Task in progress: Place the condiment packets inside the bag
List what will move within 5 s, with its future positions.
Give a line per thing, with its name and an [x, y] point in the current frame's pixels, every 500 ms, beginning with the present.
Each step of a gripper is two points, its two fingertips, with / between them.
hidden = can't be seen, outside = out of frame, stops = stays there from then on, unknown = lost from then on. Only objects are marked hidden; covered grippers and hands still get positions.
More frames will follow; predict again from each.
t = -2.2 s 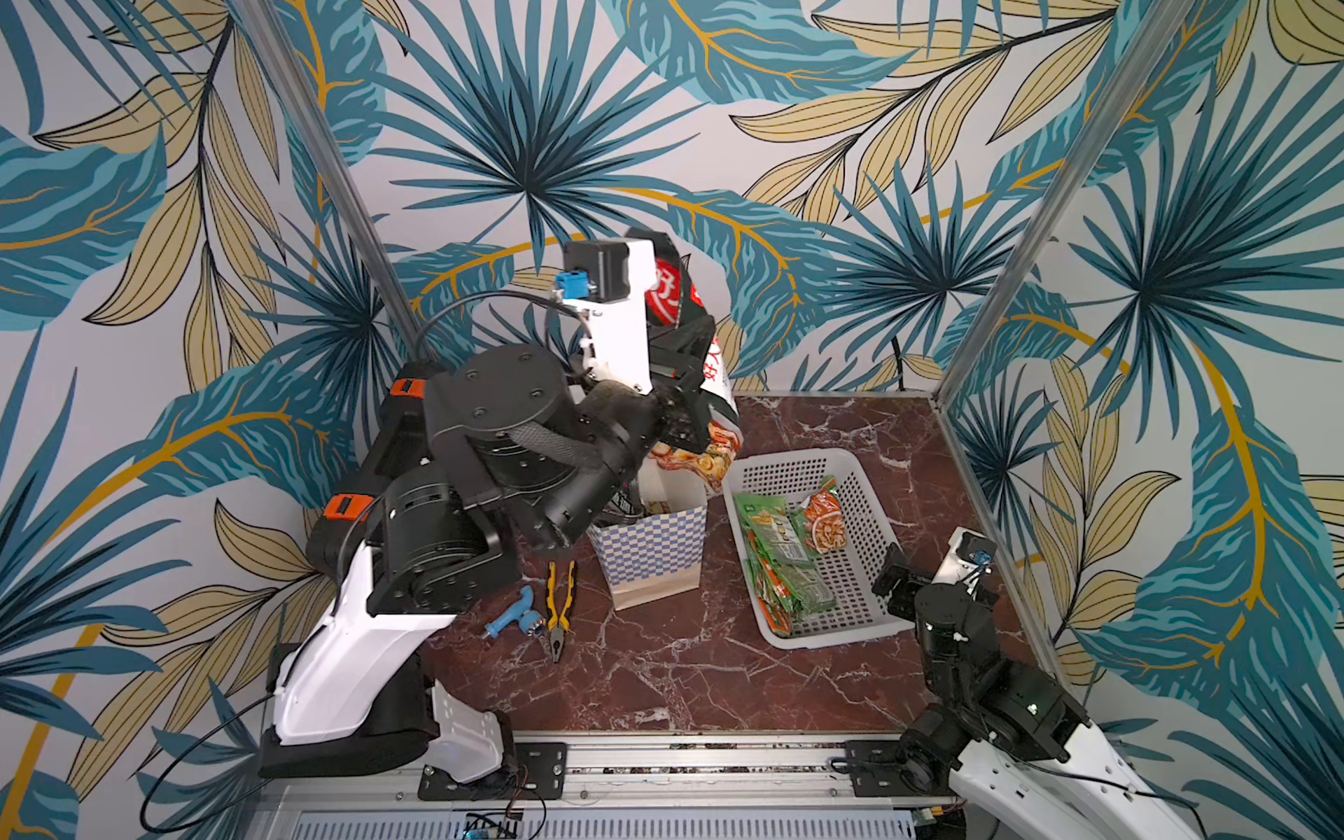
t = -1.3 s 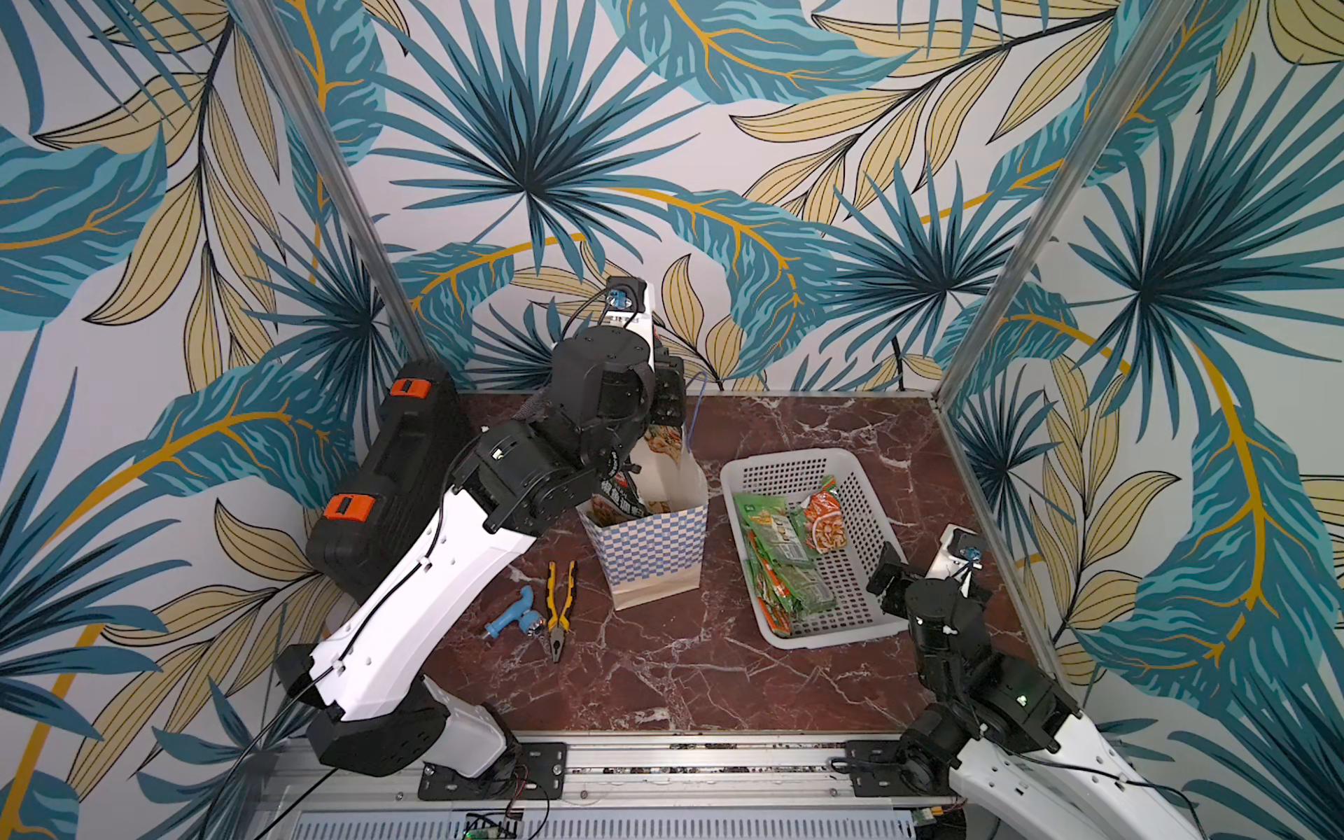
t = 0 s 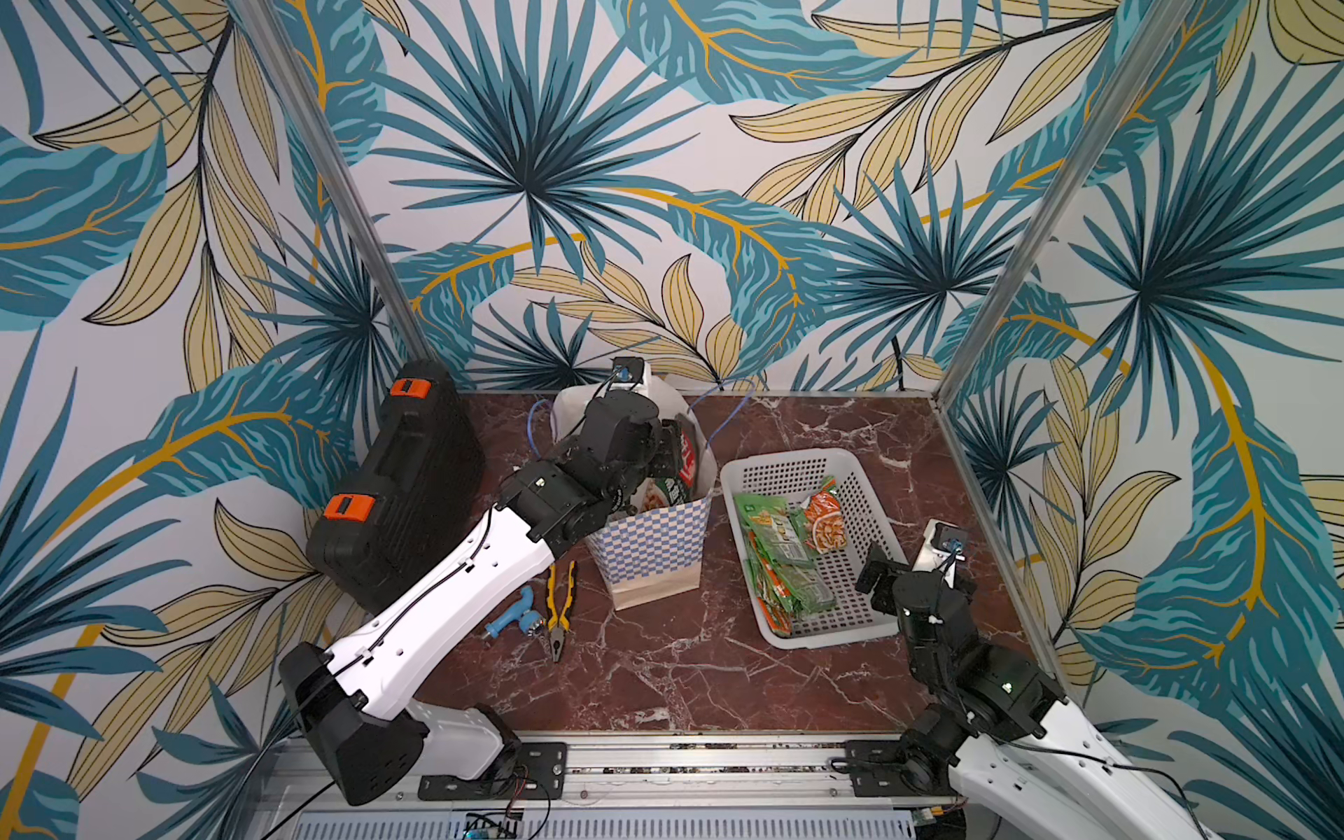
left gripper: [666, 435]/[678, 441] [640, 453]/[665, 459] [590, 529]/[616, 531] [553, 574]/[579, 573] stops
right gripper: [857, 582]/[876, 546] [836, 585]/[845, 550] [803, 590]/[806, 556] [778, 589]/[780, 555] [765, 565]/[771, 535] [766, 540]/[774, 524] [783, 532]/[788, 524] [802, 530]/[807, 521] [795, 543]/[800, 533] [783, 552]/[788, 535] [770, 560]/[776, 534]

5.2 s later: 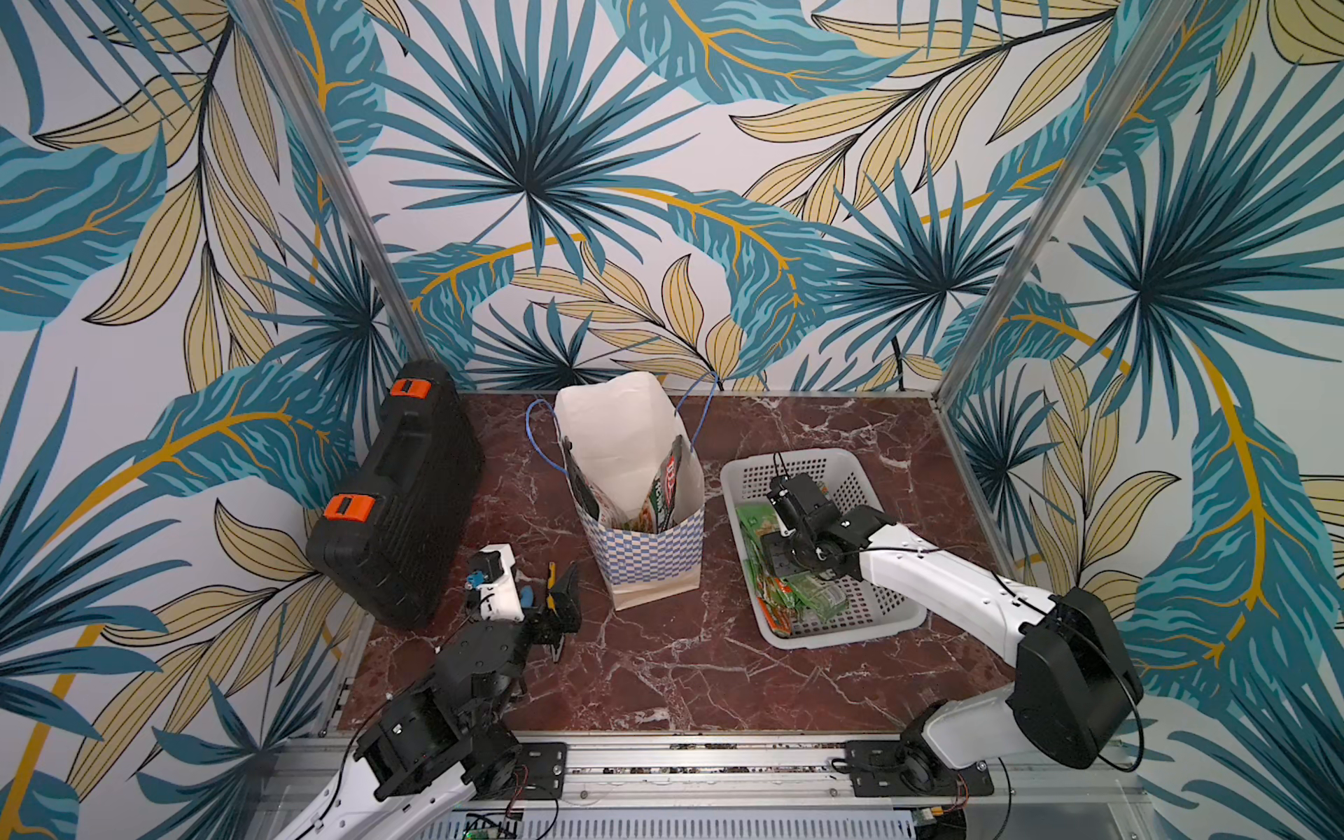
green and white condiment packet: [775, 535] [775, 535] [780, 532] [792, 528] [800, 525] [805, 493] [772, 462] [716, 456] [672, 445] [635, 456] [630, 496]
right gripper: [764, 563]/[771, 533] [757, 549]/[766, 523] [762, 536]/[770, 522] [774, 529]/[780, 519] [781, 525]/[787, 517] [796, 515]/[801, 506] [772, 481]/[777, 473] [718, 443]/[722, 437] [661, 434]/[665, 427] [621, 434]/[628, 424] [696, 489]/[708, 472]

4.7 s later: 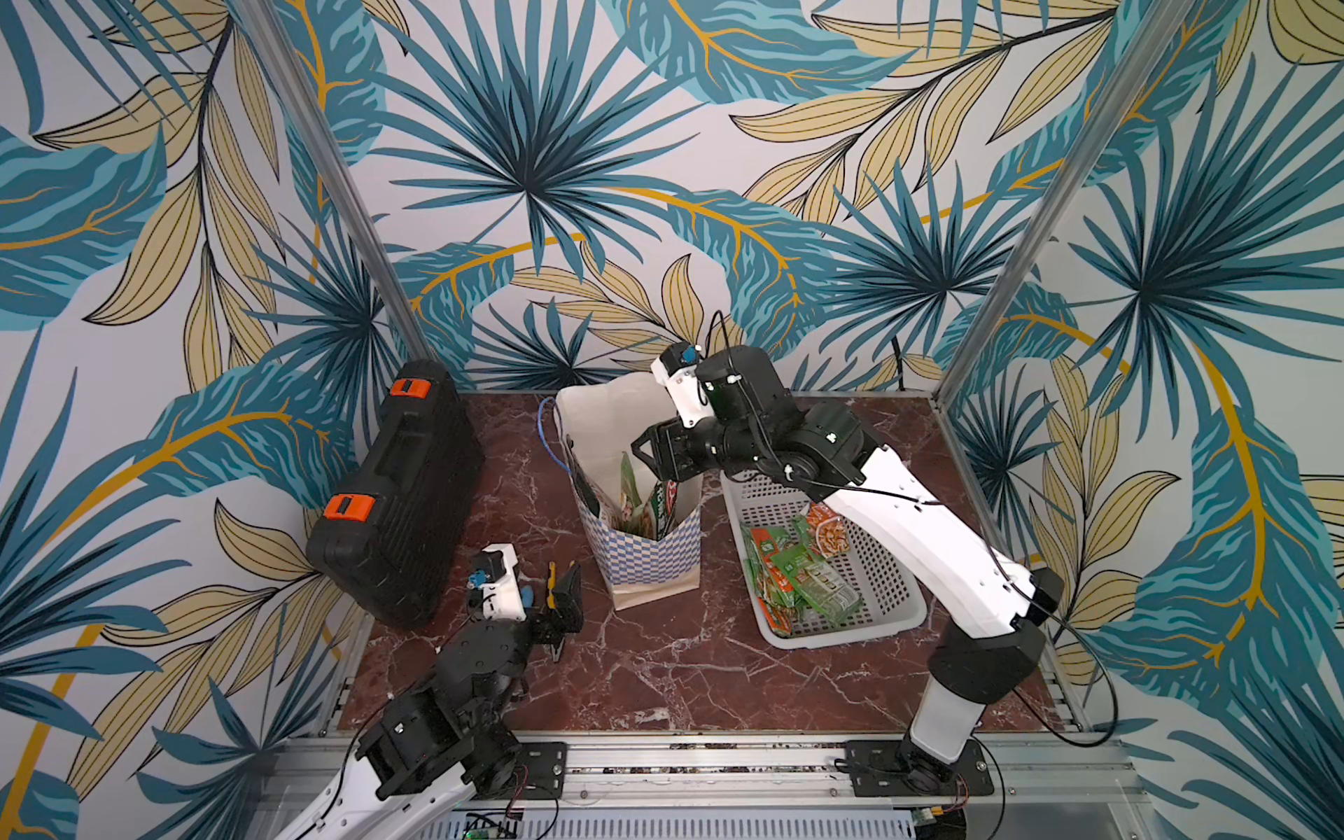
green and yellow condiment packet: [815, 584] [815, 584] [815, 584] [816, 582] [822, 573] [825, 558] [837, 516] [809, 457] [714, 421] [649, 429] [626, 483]
right gripper: [632, 449]/[645, 430] [724, 522]/[734, 503] [751, 555]/[759, 531] [762, 549]/[772, 527] [778, 547]/[787, 536] [800, 541]/[806, 533] [841, 518]/[844, 508] [818, 446]/[820, 438] [721, 406]/[723, 400] [654, 404]/[660, 396] [667, 433]/[679, 417]

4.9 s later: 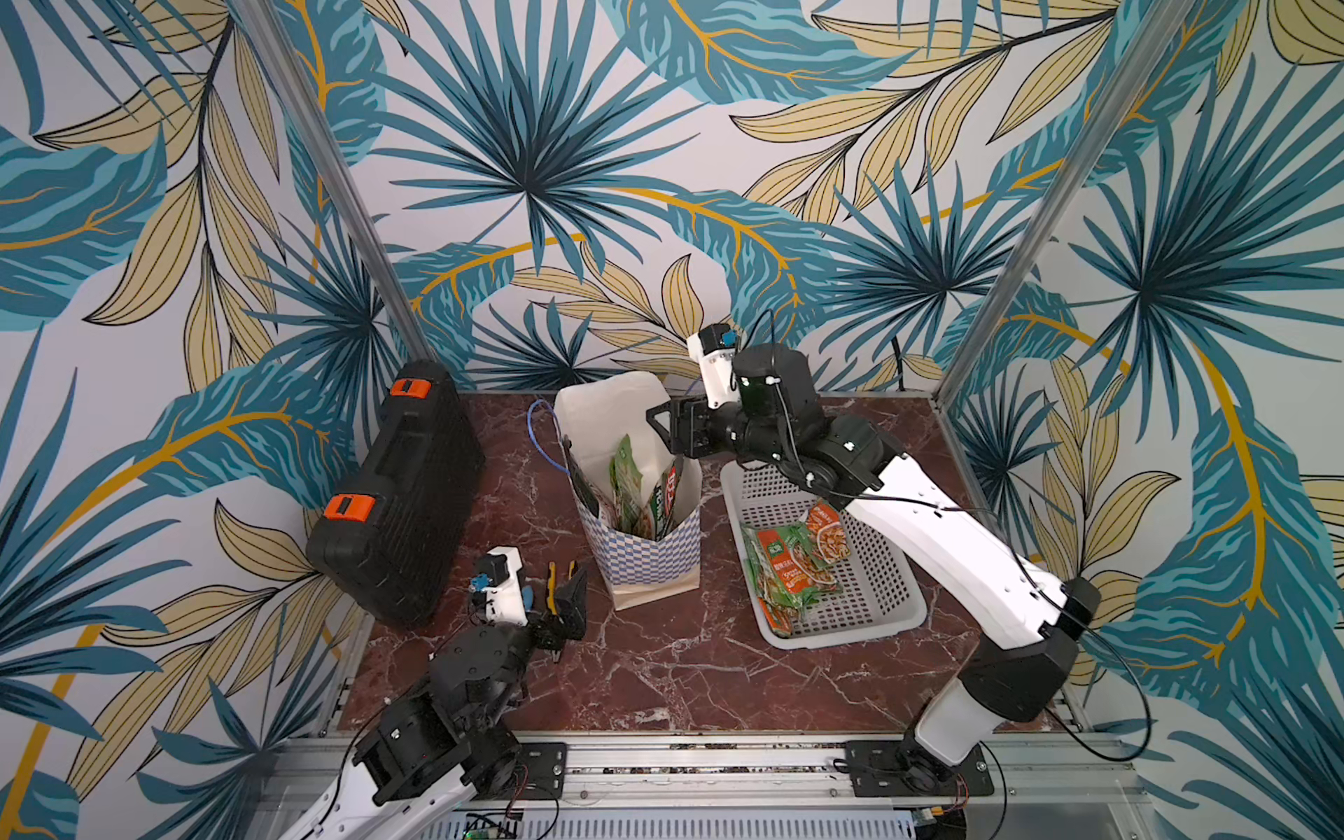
left gripper: [559, 577]/[582, 577] [596, 593]/[621, 591] [667, 625]/[690, 627] [770, 622]/[787, 632] [839, 585]/[852, 603] [845, 551]/[858, 573] [839, 525]/[851, 551] [829, 518]/[842, 540] [821, 517]/[834, 538] [813, 521]/[823, 533] [810, 520]/[818, 528]
right gripper: [647, 418]/[662, 403] [746, 493]/[750, 471] [817, 537]/[818, 510] [847, 551]/[854, 522] [858, 557]/[870, 525] stops

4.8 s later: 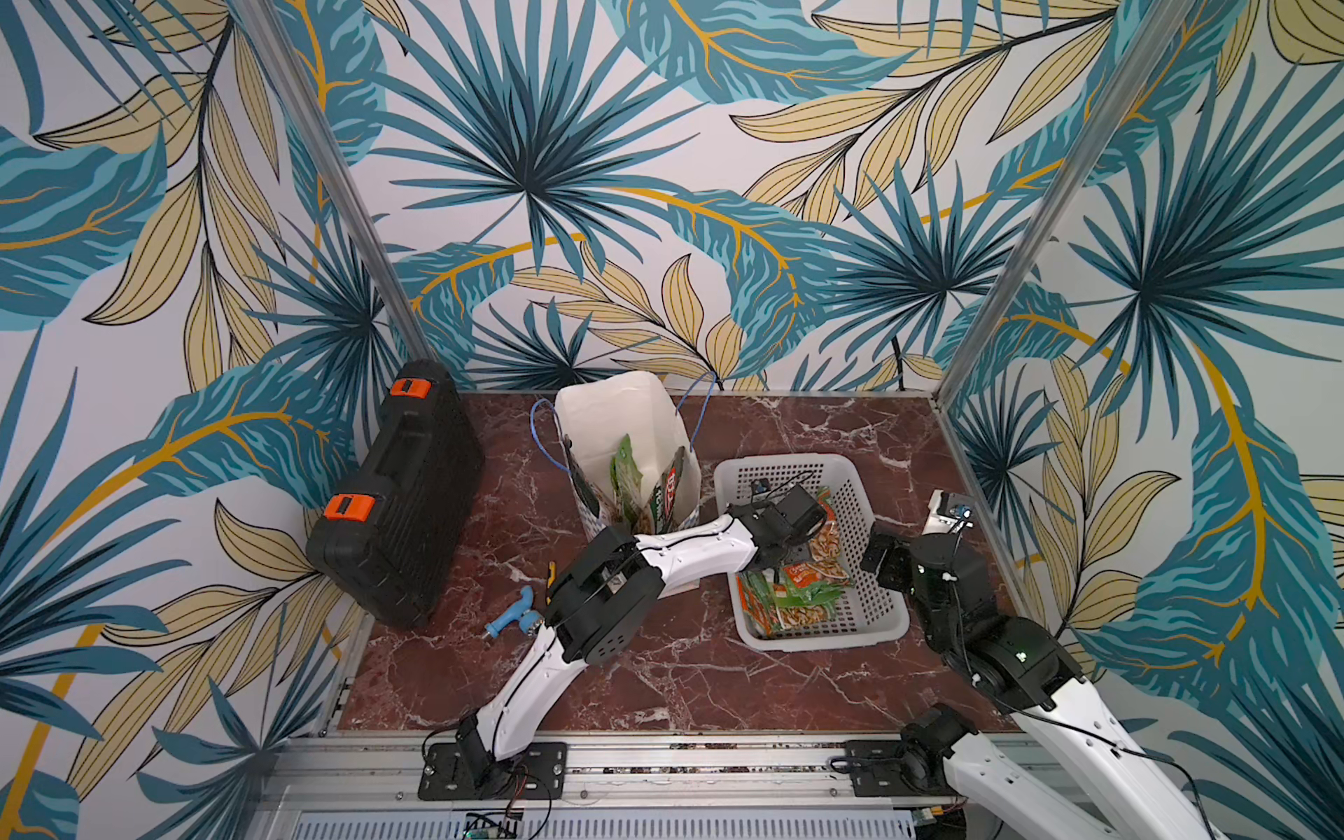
green and orange condiment packet: [794, 559] [800, 552] [810, 535] [801, 512] [747, 448] [609, 407] hidden hidden [647, 517] stops
left gripper: [809, 523]/[817, 531] [813, 517]/[819, 525] [812, 506]/[819, 512] [809, 497]/[816, 503] [739, 465]/[748, 468] [616, 444]/[628, 445] [632, 460]/[652, 467] [648, 476]/[675, 488] [608, 465]/[641, 476] [573, 509]/[619, 506] [554, 531]/[611, 554]
right gripper: [861, 559]/[874, 525] [861, 559]/[874, 525] [861, 559]/[874, 525] [861, 559]/[873, 525] [857, 559]/[869, 525] [848, 559]/[858, 525] [835, 560]/[843, 526] [822, 561]/[828, 527] [809, 561]/[814, 527] [797, 561]/[799, 527] [783, 561]/[783, 527]

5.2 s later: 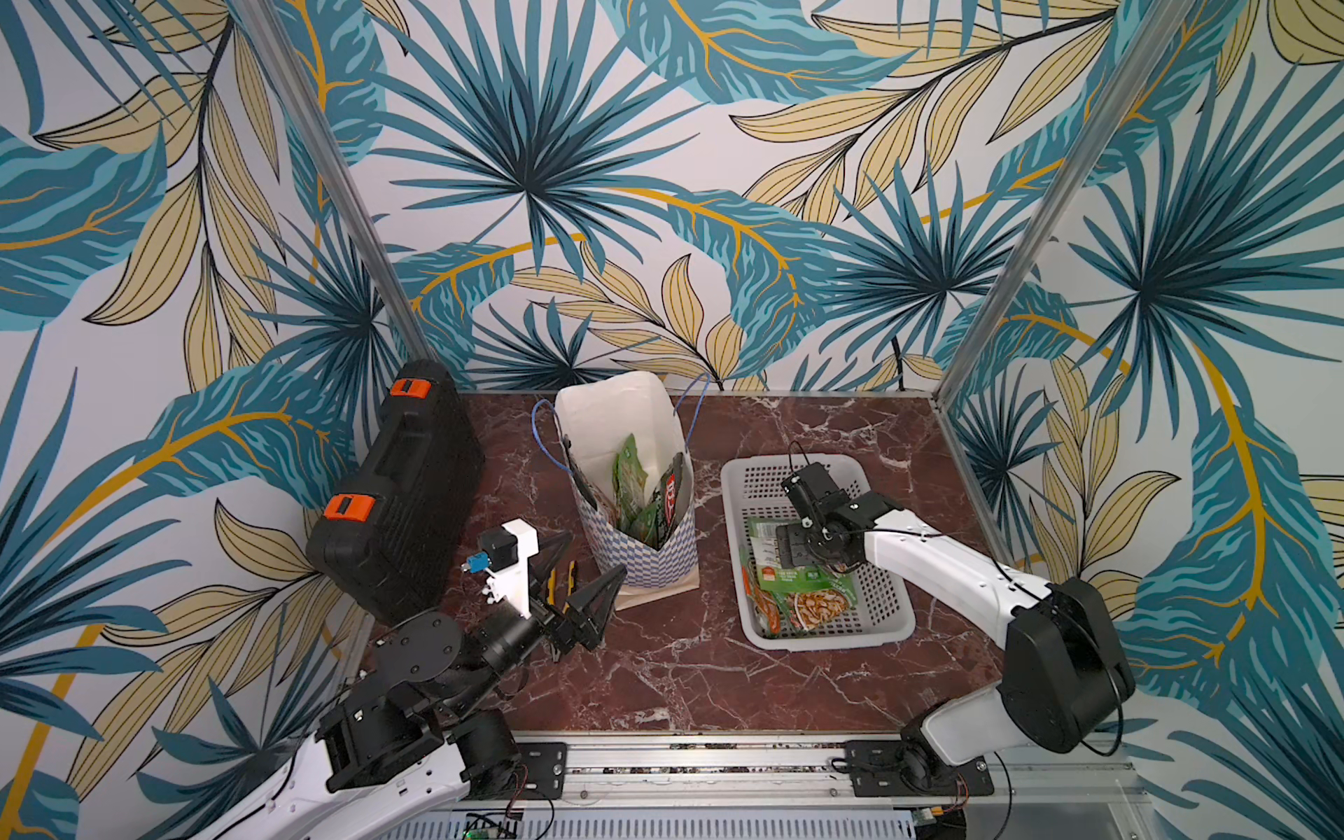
green packet with red soup picture: [827, 546] [827, 545] [823, 539] [811, 516] [787, 493] [743, 482] [678, 458] [617, 446] [632, 500] stops
left gripper: [567, 540]/[624, 569] [586, 552]/[636, 583] [589, 564]/[636, 575] [590, 571]/[636, 570] [590, 571]/[636, 570] [592, 571]/[638, 571] [597, 571]/[641, 571] [601, 571]/[645, 571] [603, 571]/[647, 571] [604, 569]/[645, 569] [653, 533]/[690, 538]
right gripper: [781, 559]/[781, 527] [791, 551]/[791, 529] [798, 541]/[800, 528] [807, 525]/[809, 516] [805, 514]/[808, 507] [765, 506]/[770, 500] [700, 483]/[705, 477] [636, 467]/[643, 460] [651, 479]/[670, 465] [740, 513]/[760, 510] [809, 556]/[815, 532]

